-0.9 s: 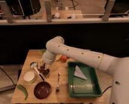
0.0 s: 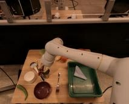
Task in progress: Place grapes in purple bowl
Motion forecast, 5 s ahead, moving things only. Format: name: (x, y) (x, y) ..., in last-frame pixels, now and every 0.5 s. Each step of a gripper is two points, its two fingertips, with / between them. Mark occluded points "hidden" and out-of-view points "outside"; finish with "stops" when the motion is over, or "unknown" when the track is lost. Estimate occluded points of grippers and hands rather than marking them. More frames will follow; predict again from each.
bunch of dark red grapes: (42, 71) (41, 74) (41, 76) (40, 79) (40, 82) (40, 82) (40, 84) (40, 87) (40, 88) (40, 89) (41, 90)
robot's right gripper: (42, 70)/(41, 70) (40, 75)/(40, 74) (40, 78)/(39, 78) (42, 80)/(40, 78) (41, 81)/(39, 80) (40, 82)/(39, 80) (40, 83)/(39, 82) (40, 86)/(39, 84) (40, 89)/(37, 87) (45, 92)/(34, 85) (48, 92)/(33, 84)

